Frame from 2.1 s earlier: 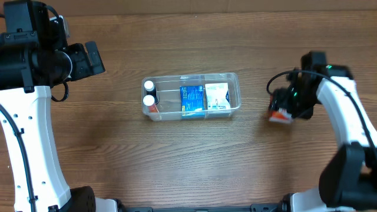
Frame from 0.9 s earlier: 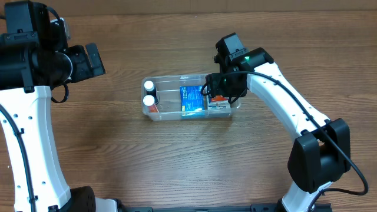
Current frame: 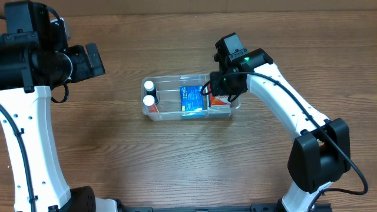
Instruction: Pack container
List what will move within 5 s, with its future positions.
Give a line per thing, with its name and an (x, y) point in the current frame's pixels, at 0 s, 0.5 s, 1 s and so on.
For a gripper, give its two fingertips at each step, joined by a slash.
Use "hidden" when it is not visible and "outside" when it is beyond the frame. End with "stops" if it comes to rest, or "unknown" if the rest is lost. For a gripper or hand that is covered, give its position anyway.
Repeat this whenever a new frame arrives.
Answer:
robot's left gripper: (66, 75)/(102, 63) (66, 75)/(102, 63) (66, 75)/(101, 63) (66, 73)/(102, 62) (89, 57)/(126, 54) (89, 73)/(126, 71) (83, 117)/(122, 118) (86, 126)/(124, 126) stops
robot's right gripper: (213, 90)/(222, 90) (215, 93)/(216, 93) (213, 97)/(215, 97) (209, 66)/(236, 63) (241, 41)/(274, 44) (255, 58)/(291, 63) (242, 110)/(275, 111) (244, 111)/(278, 113) (243, 106)/(278, 102) (265, 96)/(300, 93) (270, 111)/(304, 108)

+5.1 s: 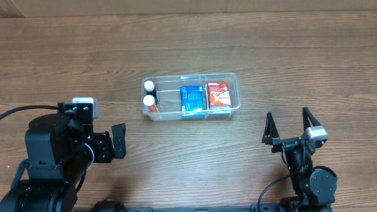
robot's left gripper: (86, 126)/(124, 126) (86, 126)/(124, 126) (86, 126)/(124, 126) (86, 126)/(124, 126) (85, 137)/(124, 137) (95, 131)/(129, 132) (95, 118)/(130, 121) (101, 123)/(134, 127) stops
robot's right gripper: (270, 113)/(303, 109) (263, 122)/(295, 117) stops

